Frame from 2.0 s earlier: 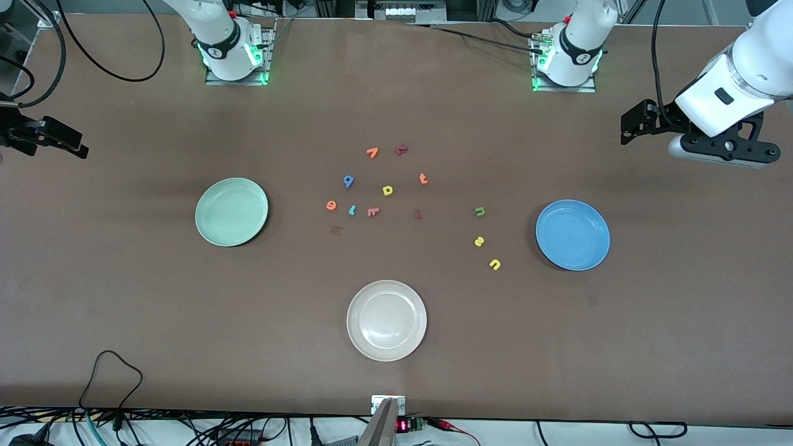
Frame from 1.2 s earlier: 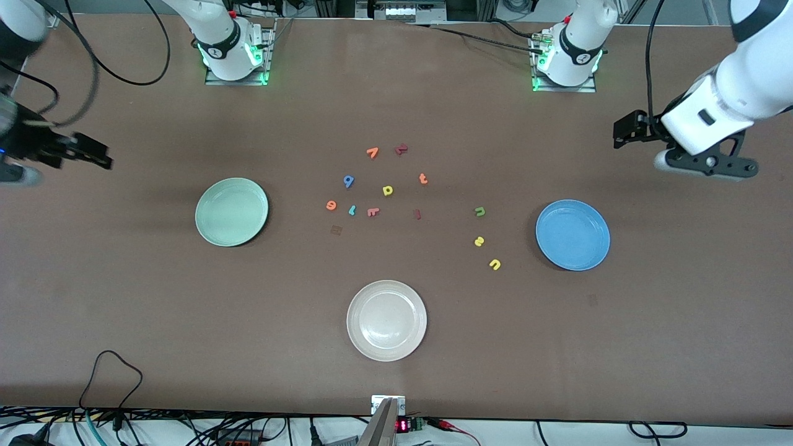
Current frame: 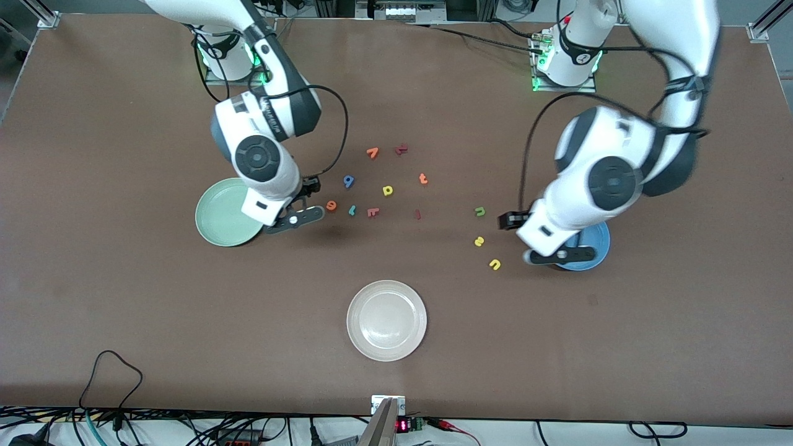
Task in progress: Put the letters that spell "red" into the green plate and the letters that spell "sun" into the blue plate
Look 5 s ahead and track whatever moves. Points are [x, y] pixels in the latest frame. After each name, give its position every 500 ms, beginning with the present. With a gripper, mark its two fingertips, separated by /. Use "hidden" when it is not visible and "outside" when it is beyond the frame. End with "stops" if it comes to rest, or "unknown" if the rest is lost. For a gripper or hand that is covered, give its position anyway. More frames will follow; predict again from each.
robot's left gripper: [507, 226]/[545, 223] [479, 231]/[506, 226] [465, 233]/[486, 230] [466, 239]/[486, 238] [467, 237]/[485, 238] [468, 238]/[484, 239] [472, 240]/[482, 241] [482, 246]/[492, 247] [545, 236]/[555, 238] [561, 219]/[570, 220] [546, 220]/[578, 224]
robot's right gripper: [282, 202]/[307, 194] [309, 204]/[329, 197] [316, 211]/[334, 205] [318, 209]/[336, 202] [319, 209]/[337, 202] [321, 210]/[337, 204] [325, 209]/[335, 205] [324, 212]/[334, 208] [228, 221]/[240, 220] [221, 224]/[232, 225] [222, 216]/[247, 218]

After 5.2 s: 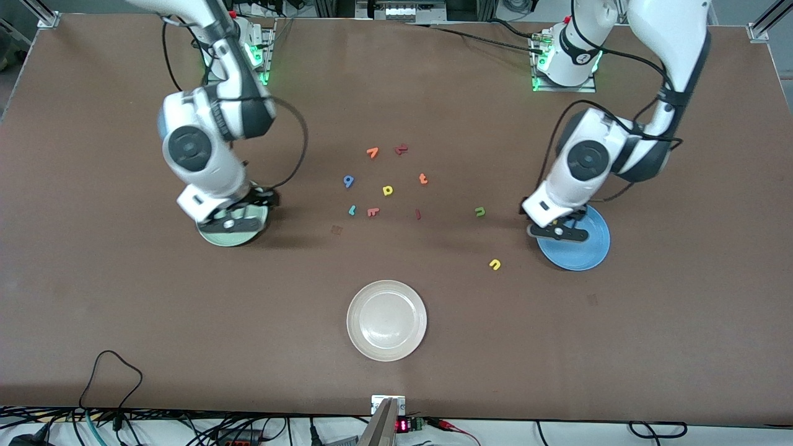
robot's left gripper: [529, 216]/[562, 220] [486, 204]/[510, 203] [471, 216]/[492, 215] [469, 213]/[489, 213] [471, 212]/[489, 212] [475, 213]/[486, 212] [478, 213]/[487, 213] [519, 222]/[530, 223] [575, 227]/[589, 230] [548, 237]/[583, 244] [492, 249]/[520, 266]
robot's right gripper: [236, 208]/[270, 207] [317, 187]/[335, 185] [335, 185]/[356, 184] [338, 181]/[357, 180] [338, 182]/[355, 180] [339, 182]/[353, 181] [341, 182]/[351, 181] [344, 183]/[354, 182] [276, 208]/[287, 209] [234, 217]/[245, 218] [231, 218]/[248, 220]

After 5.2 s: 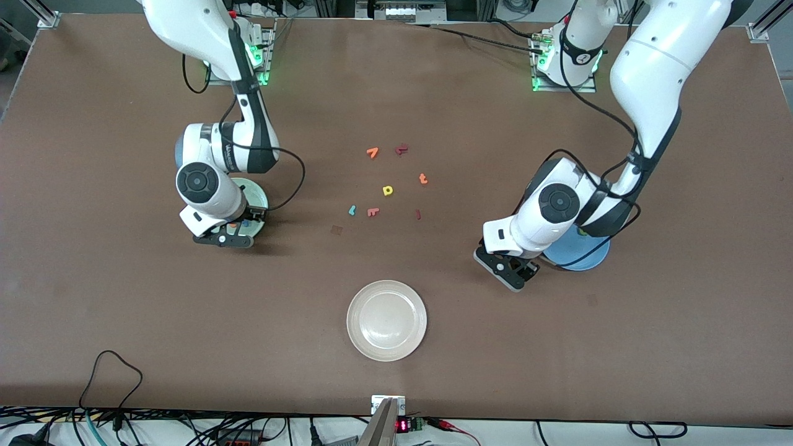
teal letter r: [352, 211] [352, 211] hidden hidden hidden hidden hidden hidden hidden hidden [245, 223]
robot's left gripper: [487, 254]/[511, 274] [484, 254]/[503, 275] [488, 256]/[504, 274] [493, 264]/[499, 271] [538, 266]/[546, 273] [586, 234]/[595, 239] [569, 220]/[587, 228] [576, 207]/[614, 219] [584, 184]/[628, 193] [630, 163]/[679, 169] [652, 153]/[701, 154]
robot's right gripper: [232, 216]/[257, 219] [297, 208]/[318, 207] [338, 207]/[353, 207] [338, 211]/[353, 210] [341, 210]/[357, 209] [343, 211]/[356, 211] [349, 211]/[354, 211] [343, 217]/[348, 217] [279, 225]/[285, 225] [239, 215]/[245, 216] [228, 214]/[235, 215]

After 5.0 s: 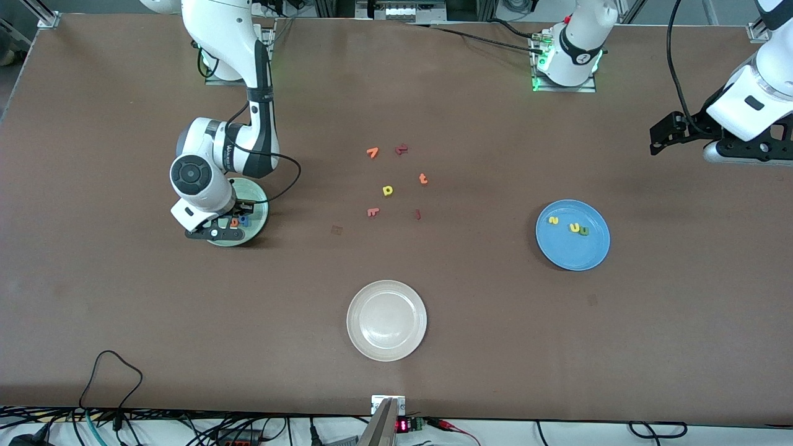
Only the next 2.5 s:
robot's left gripper: [652, 152]/[701, 154] [649, 151]/[698, 153] [648, 145]/[698, 148] [647, 145]/[697, 148] [645, 145]/[695, 148] [645, 138]/[695, 141]
robot's right gripper: [229, 215]/[236, 215] [213, 215]/[243, 217] [207, 219]/[245, 221] [191, 230]/[232, 229] [111, 224]/[158, 221] [44, 198]/[86, 199]

